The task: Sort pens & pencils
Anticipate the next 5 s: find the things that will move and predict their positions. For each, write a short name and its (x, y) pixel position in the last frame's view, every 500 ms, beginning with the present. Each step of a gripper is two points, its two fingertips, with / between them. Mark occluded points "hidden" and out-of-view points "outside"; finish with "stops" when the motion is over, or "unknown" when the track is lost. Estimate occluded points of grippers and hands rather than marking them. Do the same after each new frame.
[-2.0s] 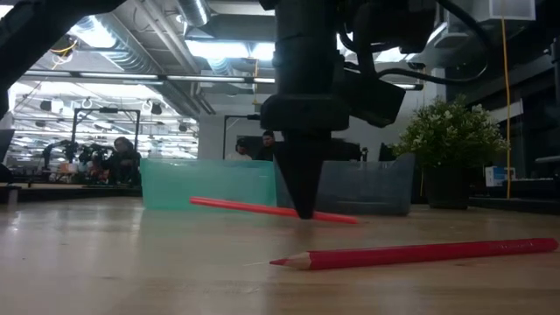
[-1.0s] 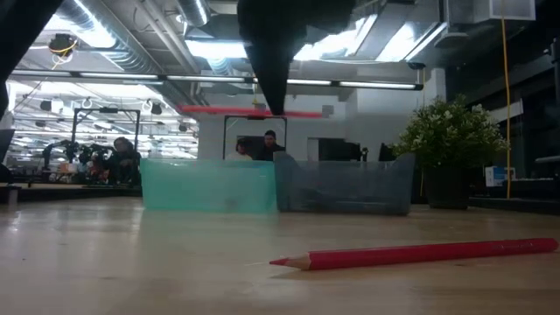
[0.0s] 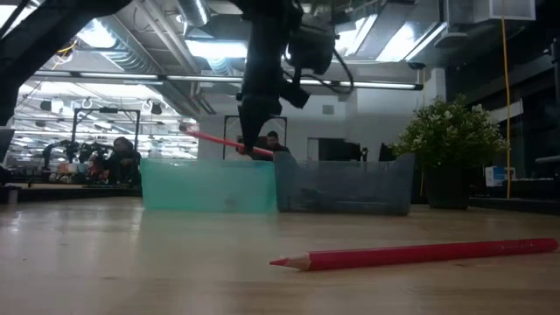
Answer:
orange-red pencil: (235, 144) (224, 147) (226, 143) (223, 145) (226, 145) (231, 145) (235, 145) (222, 165) hidden hidden hidden
robot's left gripper: (248, 148)/(248, 148) (240, 148)/(240, 148) (245, 142)/(245, 143) (241, 145)/(242, 145) (242, 146)/(243, 146) (251, 144)/(252, 144) (253, 143)/(253, 143) (236, 166)/(237, 166) (243, 169)/(249, 168) (252, 122)/(256, 119) (263, 172)/(264, 169)

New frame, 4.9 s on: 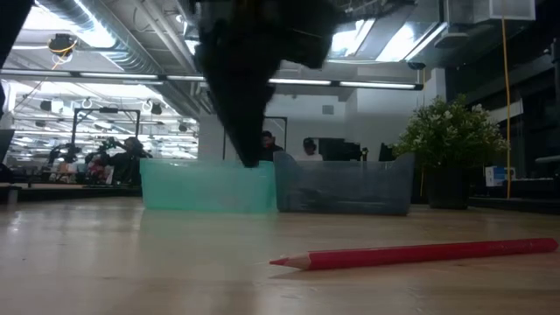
dark red pencil: (415, 254) (415, 254) (415, 254) (415, 254) (415, 254) (415, 254) (418, 254) (405, 250) (371, 241) (337, 231) (316, 227)
robot's left gripper: (255, 167)/(255, 163) (361, 145)/(372, 136) (370, 225)/(385, 221) (359, 252)/(373, 253) (380, 216)/(396, 214) (390, 193)/(409, 187) (404, 252)/(429, 250) (385, 275)/(407, 278) (368, 287)/(373, 288) (314, 264)/(314, 265) (261, 244)/(261, 244)

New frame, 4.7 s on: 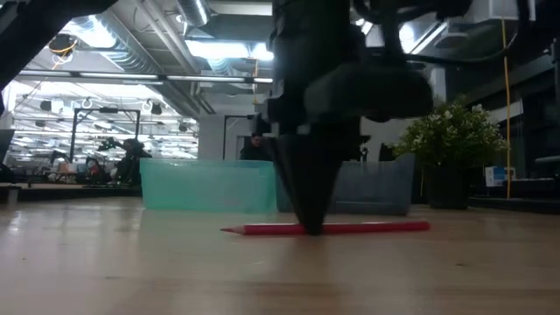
dark red pencil: (326, 228) (312, 227) (298, 225) (295, 179) (299, 102) hidden hidden hidden hidden hidden hidden
robot's left gripper: (296, 254)/(297, 255) (261, 244)/(261, 245) (270, 227)/(270, 227) (272, 212)/(272, 212) (271, 107)/(271, 107) (221, 101)/(221, 101) (204, 122)/(204, 122) (209, 105)/(209, 105) (171, 52)/(171, 52) outside (150, 61)/(150, 61)

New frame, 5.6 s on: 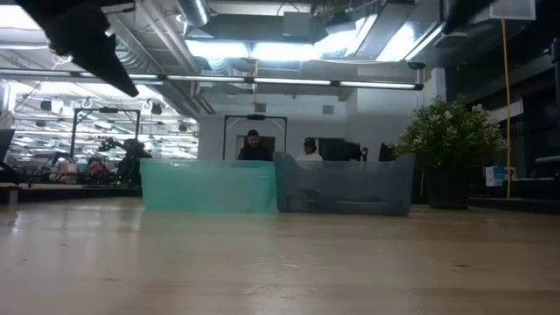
robot's left gripper: (136, 96)/(136, 96) (133, 97)/(133, 97) (129, 107)/(129, 107) (141, 98)/(141, 98) (148, 69)/(148, 69) (176, 62)/(176, 62) (201, 88)/(201, 88) (178, 101)/(178, 101) (178, 122)/(178, 122) (178, 123)/(178, 123) (168, 44)/(168, 44)
robot's right gripper: (445, 37)/(443, 35) (494, 71)/(492, 73) (507, 90)/(505, 94) (506, 86)/(505, 91) (461, 46)/(461, 50) (468, 63)/(463, 68) (476, 87)/(470, 91) stops

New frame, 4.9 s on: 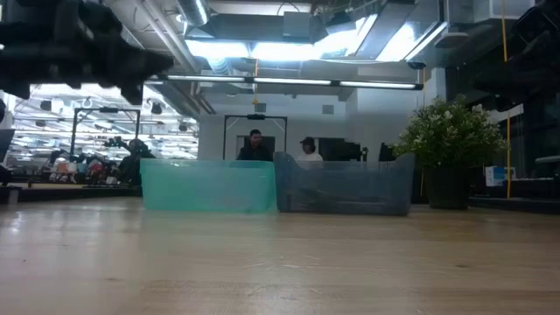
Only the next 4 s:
robot's left gripper: (173, 62)/(173, 62) (152, 7)/(152, 7) stops

